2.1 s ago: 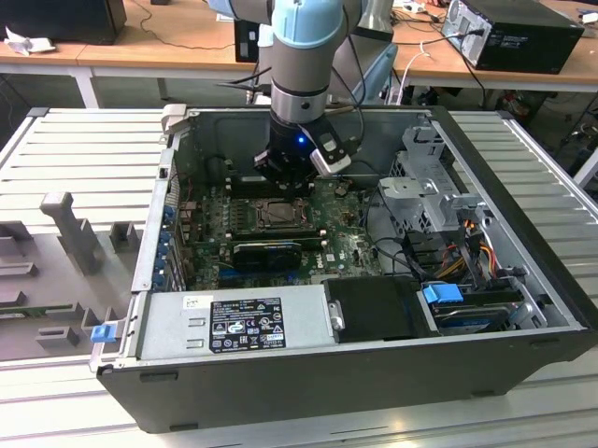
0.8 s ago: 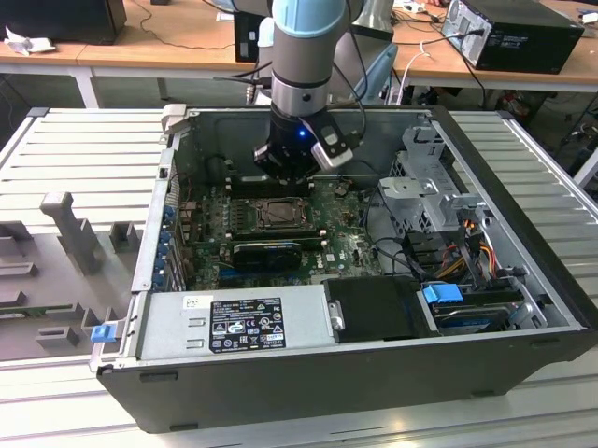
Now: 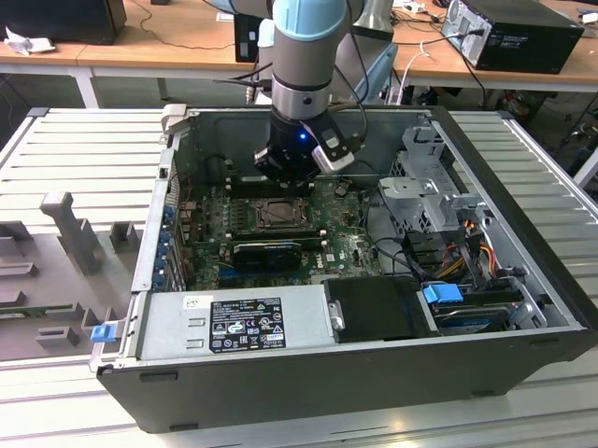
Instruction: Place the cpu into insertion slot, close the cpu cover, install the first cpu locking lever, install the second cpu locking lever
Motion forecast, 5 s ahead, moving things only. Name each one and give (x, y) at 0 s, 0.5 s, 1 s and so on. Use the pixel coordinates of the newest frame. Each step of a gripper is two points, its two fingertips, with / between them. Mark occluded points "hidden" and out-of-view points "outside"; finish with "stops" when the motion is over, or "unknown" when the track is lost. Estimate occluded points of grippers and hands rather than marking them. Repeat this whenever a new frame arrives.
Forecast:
gripper: (290, 197)/(290, 197) (291, 199)/(290, 199) (291, 194)/(291, 194) (291, 195)/(291, 195) (292, 198)/(292, 198) (292, 193)/(292, 193) (294, 209)/(293, 209) (293, 211)/(293, 211) (289, 218)/(289, 219) (270, 225)/(269, 225) (265, 227)/(264, 227)

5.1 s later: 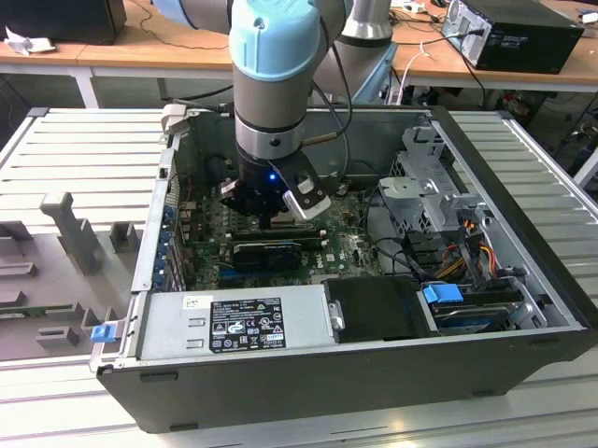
gripper: (264, 226)/(263, 226) (261, 227)/(261, 227) (259, 225)/(259, 225) (259, 227)/(259, 227) (258, 226)/(258, 226) (257, 222)/(257, 222) (257, 210)/(257, 210) (258, 204)/(257, 204) (271, 204)/(270, 204) (274, 211)/(274, 211) (271, 219)/(271, 219)

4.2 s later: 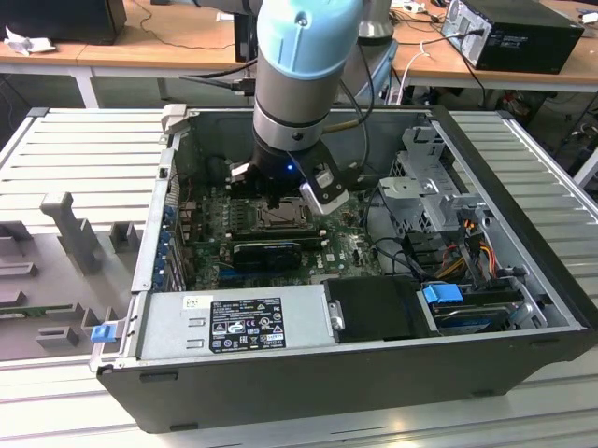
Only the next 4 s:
gripper: (273, 206)/(273, 206) (275, 214)/(274, 214) (266, 221)/(265, 222) (262, 226)/(262, 226) (260, 231)/(260, 231) (258, 233)/(258, 233) (258, 231)/(258, 231) (256, 231)/(256, 231) (255, 225)/(254, 225)

